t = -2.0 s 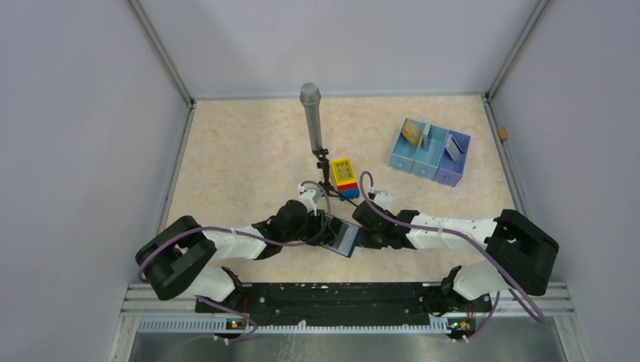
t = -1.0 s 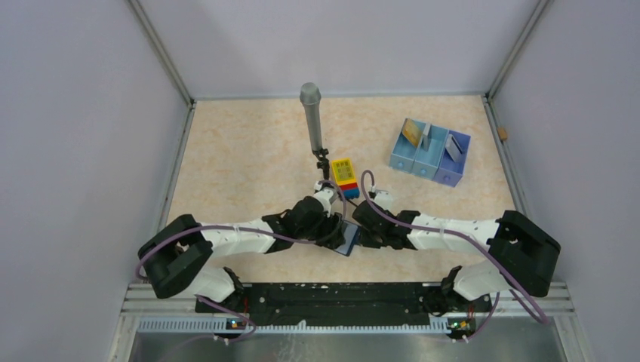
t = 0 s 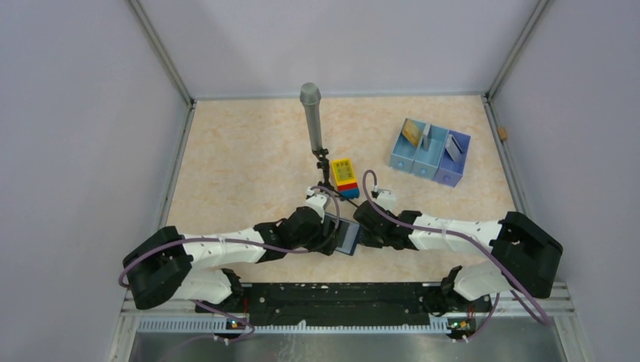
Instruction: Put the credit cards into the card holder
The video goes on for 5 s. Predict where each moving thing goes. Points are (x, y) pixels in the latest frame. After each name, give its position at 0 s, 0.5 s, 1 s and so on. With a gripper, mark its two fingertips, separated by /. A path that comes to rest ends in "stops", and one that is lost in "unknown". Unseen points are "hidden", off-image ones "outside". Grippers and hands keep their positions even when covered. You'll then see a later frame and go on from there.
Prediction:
robot's left gripper: (315, 234)/(337, 243) (325, 235)/(340, 241) (335, 239)/(346, 244) (339, 239)/(348, 243) (343, 238)/(352, 242) (342, 235)/(355, 240) (312, 222)/(329, 223) (312, 235)/(320, 234) (319, 236)/(321, 235) (325, 233)/(325, 233) (328, 235)/(328, 235)

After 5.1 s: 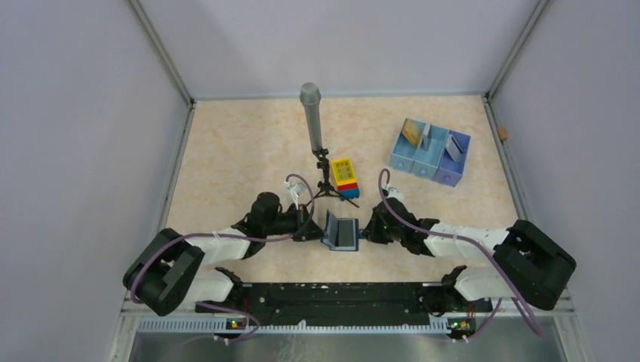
robot's left gripper: (328, 235)/(328, 235) (329, 232)/(329, 232) (309, 235)/(317, 233) (284, 207)/(307, 203) (242, 181)/(271, 178) stops
robot's right gripper: (363, 234)/(363, 234) (365, 234)/(365, 234) (377, 227)/(393, 229) (411, 175)/(437, 181) (437, 150)/(456, 156) (441, 143)/(458, 147) (442, 144)/(452, 147) (444, 144)/(450, 146) (444, 145)/(450, 146) (442, 145)/(448, 147) (440, 138)/(446, 139)

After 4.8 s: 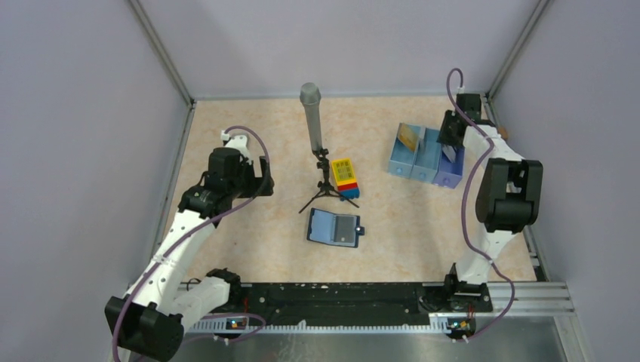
robot's right gripper: (440, 141)/(446, 143) (441, 138)/(445, 139) (439, 137)/(445, 138) (404, 132)/(416, 132) (394, 139)/(405, 137) (396, 139)/(404, 137) (397, 135)/(405, 134) (399, 133)/(406, 132) (400, 137)/(406, 136) (404, 136)/(406, 135) (410, 138)/(411, 137)

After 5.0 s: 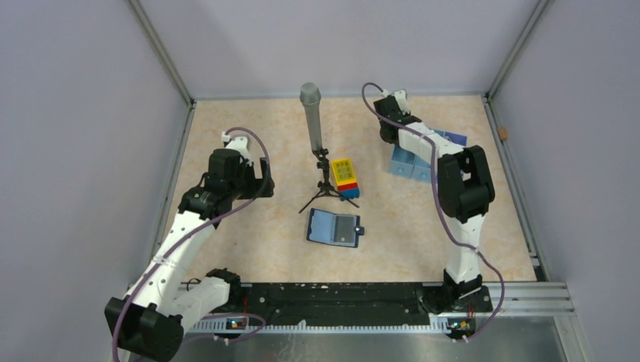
gold credit card with black stripe: hidden hidden (399, 153) (367, 214) (351, 221) (343, 224) (342, 224) (341, 227) (338, 230) stops
robot's left gripper: (243, 185)/(272, 184) (243, 185)/(272, 184) (254, 187)/(281, 189) (290, 219)/(307, 214) (299, 225)/(312, 221) (304, 228)/(313, 226) (307, 230)/(311, 229) stops
robot's right gripper: (410, 137)/(411, 137) (410, 134)/(410, 134) (405, 135)/(405, 135) (367, 214)/(367, 214) (349, 218)/(349, 218) (348, 220)/(348, 220) (346, 219)/(346, 219) (346, 226)/(346, 226) (341, 227)/(341, 227) stops

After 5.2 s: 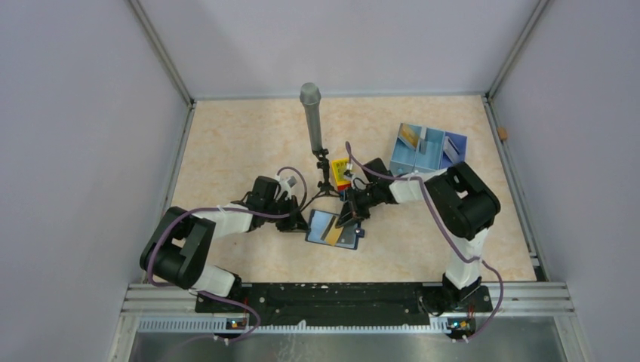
robot's right gripper: (337, 227)/(337, 227) (333, 226)/(333, 226) (334, 220)/(341, 221) (344, 217)/(355, 217) (347, 219)/(355, 221) (341, 217)/(346, 218) (342, 216)/(343, 216) (344, 218)/(344, 218) (347, 220)/(347, 220) (341, 220)/(341, 220) (343, 224)/(344, 225)

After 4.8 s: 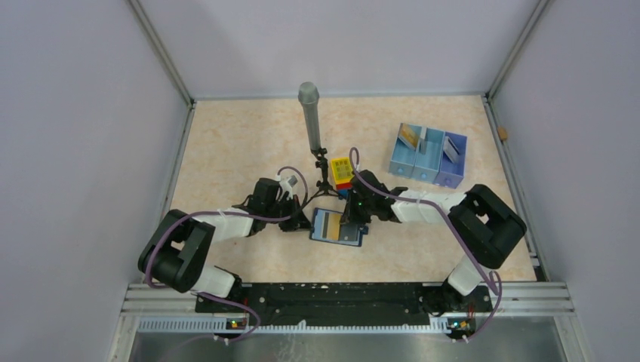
dark blue card holder: (337, 227) (337, 227) (337, 227) (336, 228) (340, 230) (346, 235) stops
robot's left gripper: (313, 227)/(313, 227) (313, 227)/(313, 227) (313, 227)/(313, 227) (312, 228)/(312, 228) (313, 230)/(313, 230) (321, 237)/(324, 236) (300, 218)/(320, 213) (273, 188)/(297, 186) (268, 191)/(293, 190) stops
robot's right gripper: (341, 222)/(341, 222) (339, 228)/(342, 228) (331, 230)/(335, 230) (328, 230)/(331, 231) (329, 217)/(340, 219) (379, 188)/(400, 192) (400, 153)/(422, 155) (401, 136)/(414, 136) (402, 132)/(412, 132) (399, 132)/(411, 133) (394, 137)/(409, 138)

